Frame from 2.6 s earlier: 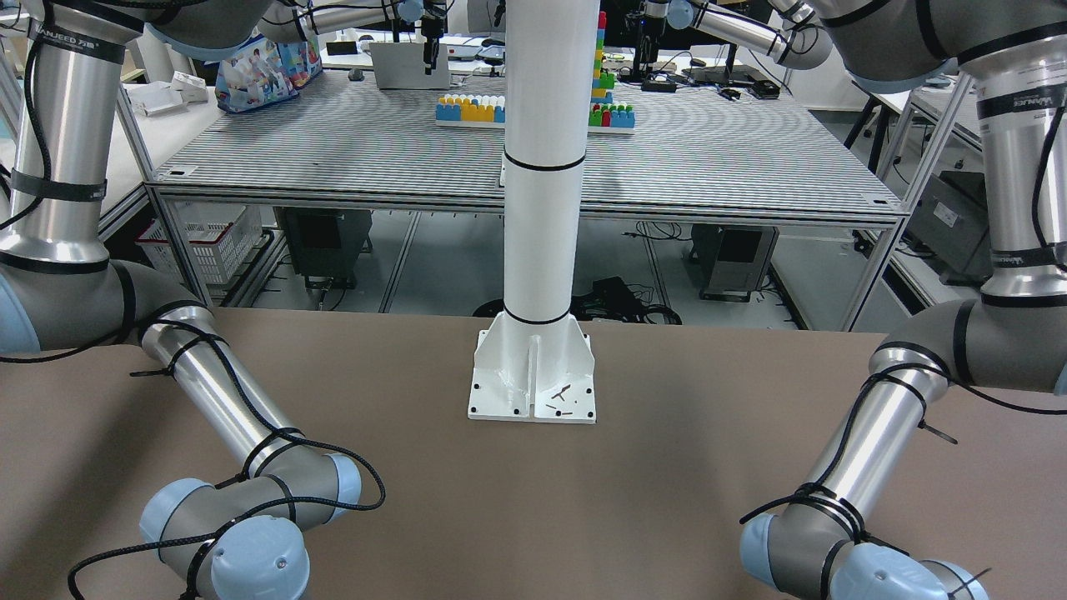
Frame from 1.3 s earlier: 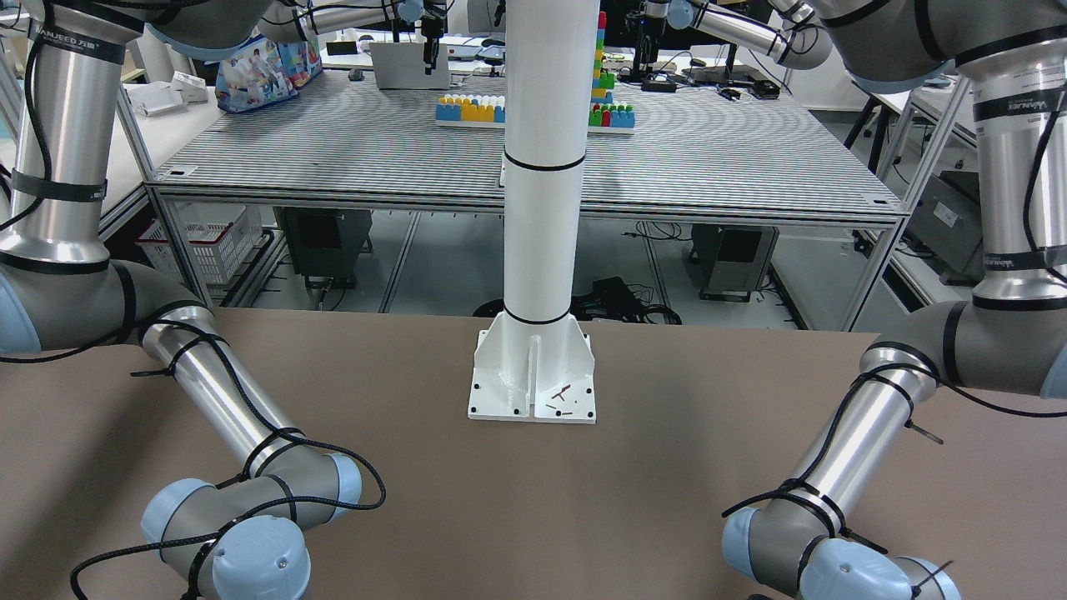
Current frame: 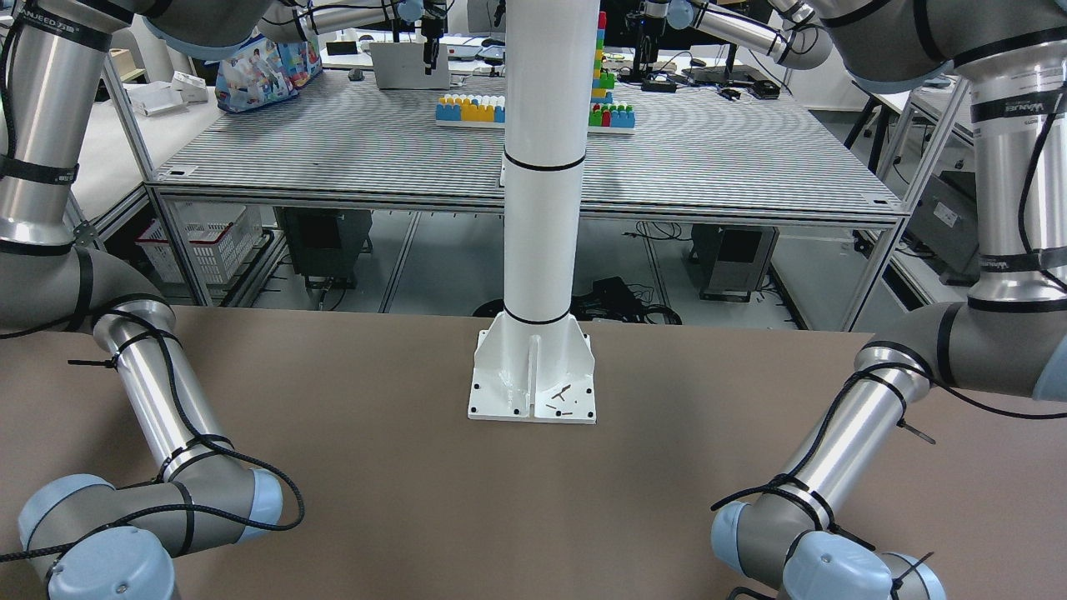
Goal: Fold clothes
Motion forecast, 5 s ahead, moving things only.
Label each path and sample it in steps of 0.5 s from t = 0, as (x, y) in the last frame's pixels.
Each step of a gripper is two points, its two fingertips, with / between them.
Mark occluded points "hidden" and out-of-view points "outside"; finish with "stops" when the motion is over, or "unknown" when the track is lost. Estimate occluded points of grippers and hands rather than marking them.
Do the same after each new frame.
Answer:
black T-shirt: hidden hidden hidden hidden hidden hidden hidden (387, 553) (427, 526) (440, 517) (440, 518)
left gripper: outside outside outside outside outside outside outside (356, 468)/(364, 462) (424, 397)/(431, 392) (447, 381)/(455, 376) (448, 393)/(457, 388)

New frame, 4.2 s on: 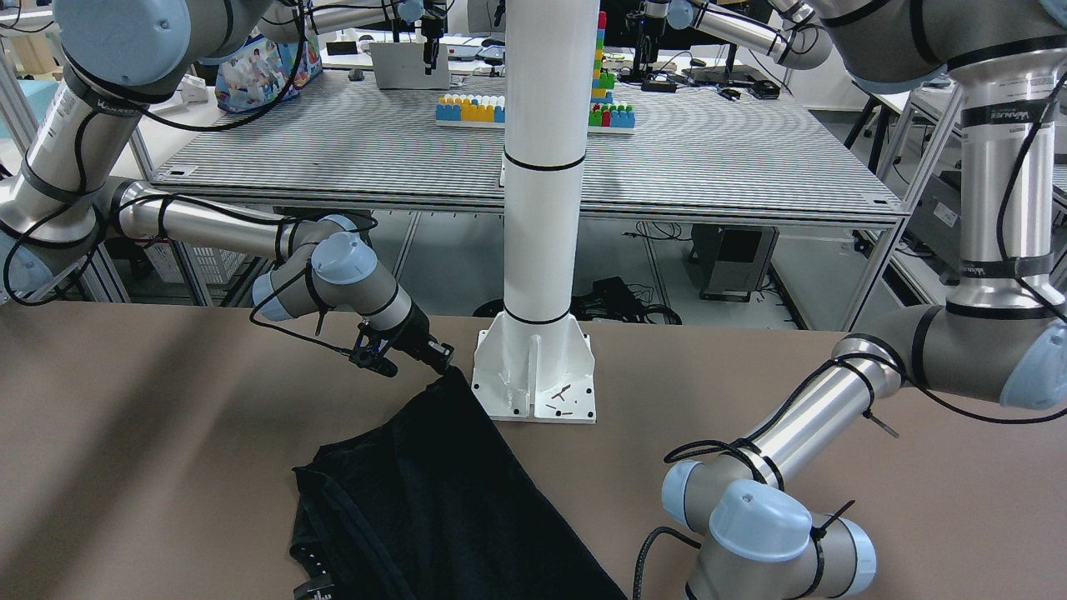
black T-shirt: (440, 517) (440, 518) (440, 518) (440, 518) (440, 518) (448, 521) (463, 527) (476, 535) (487, 544) stops
left gripper: (447, 373)/(453, 368) (448, 385)/(455, 380) (448, 395)/(458, 390) (446, 401)/(460, 396) (445, 405)/(463, 401) (440, 404)/(462, 404) (428, 401)/(460, 409) (415, 410)/(452, 421) (400, 427)/(440, 438) (403, 450)/(438, 457) (408, 474)/(437, 476)

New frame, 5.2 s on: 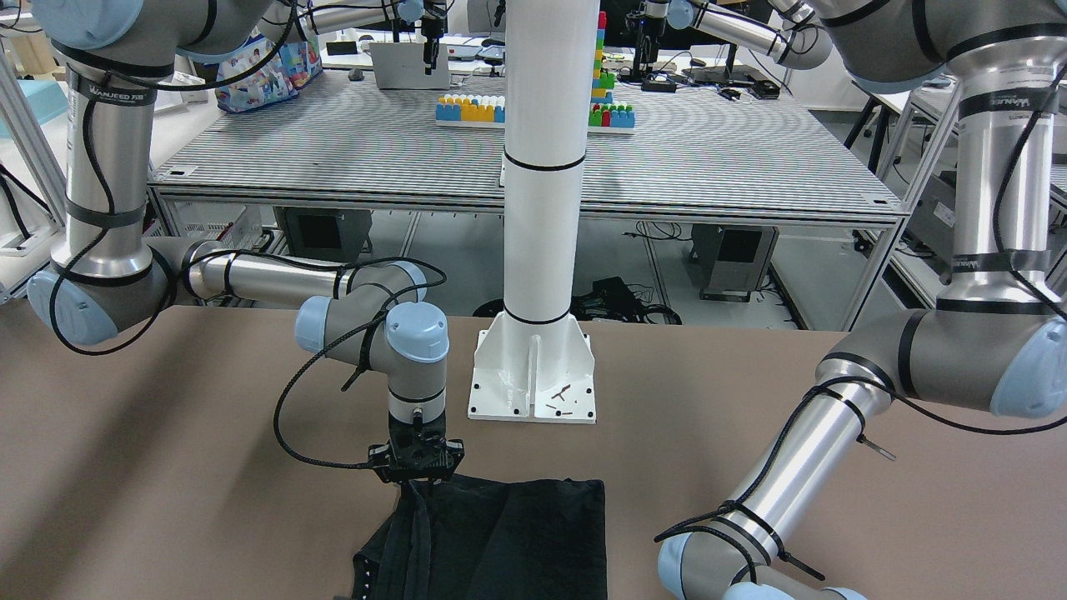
black T-shirt: (490, 545) (490, 545) (490, 545) (490, 545) (478, 533) (464, 520) stops
left gripper: (410, 485)/(437, 485) (414, 487)/(434, 487) (415, 489)/(430, 489) (415, 491)/(424, 491) (413, 460)/(421, 460) (410, 425)/(418, 425) (419, 427)/(439, 437) (429, 430)/(459, 448) (432, 431)/(458, 445) (434, 433)/(454, 440) (436, 435)/(450, 435)

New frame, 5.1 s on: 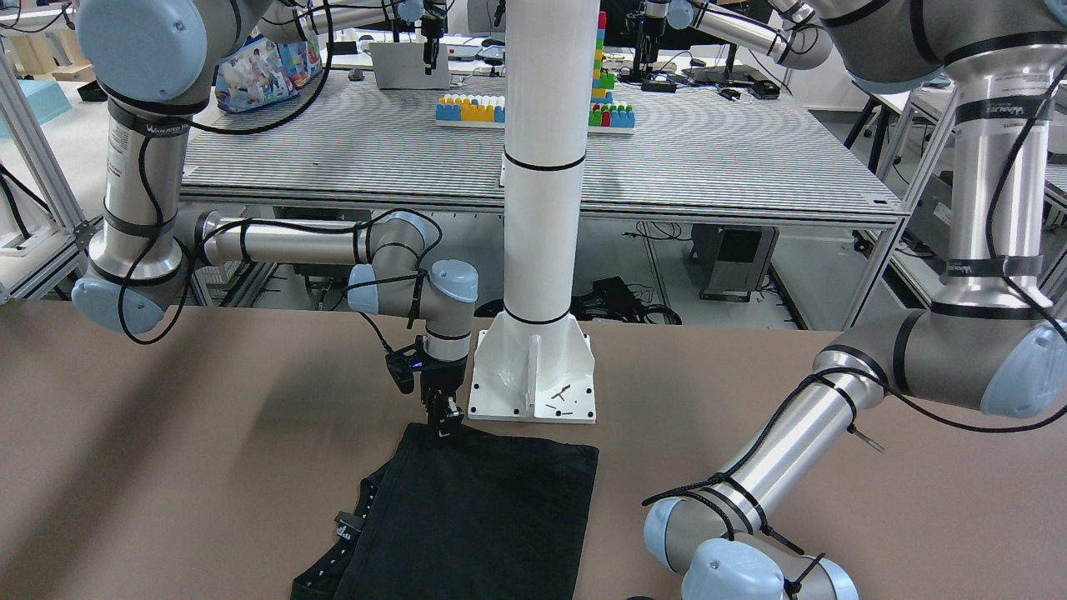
left gripper: (437, 435)/(448, 433) (439, 430)/(449, 428) (441, 424)/(450, 423) (443, 419)/(450, 417) (443, 418)/(450, 417) (442, 418)/(449, 417) (442, 419)/(448, 417) (441, 420)/(448, 419) (440, 422)/(447, 420) (437, 417)/(444, 415) (433, 412)/(441, 409)
right gripper: outside outside outside (589, 597)/(638, 598) (580, 545)/(623, 553) (571, 487)/(605, 500) (570, 459)/(597, 474) (576, 458)/(596, 471) (581, 457)/(595, 469) (582, 440)/(593, 449) (582, 422)/(590, 428)

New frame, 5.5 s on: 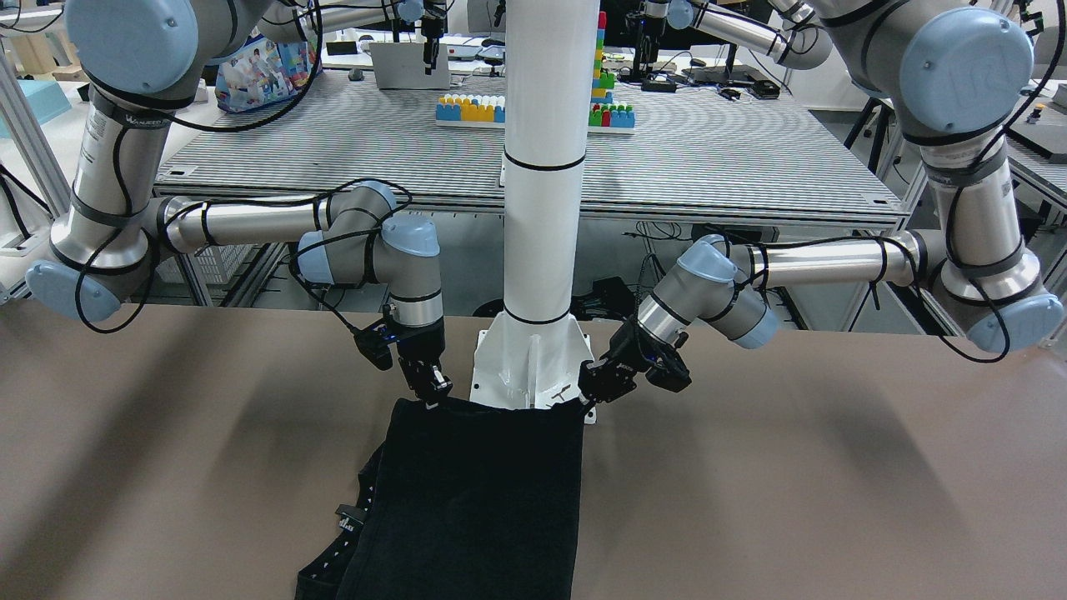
black T-shirt: (462, 508) (460, 497) (453, 516) (444, 542) (434, 563) (424, 583) stops
left gripper: (430, 407)/(438, 403) (412, 387)/(420, 384) (399, 421)/(408, 417) (386, 467)/(396, 462) outside outside outside outside outside outside outside
right gripper: (582, 405)/(587, 408) (578, 394)/(583, 399) (568, 454)/(573, 459) (556, 531)/(563, 536) outside outside outside outside outside outside outside

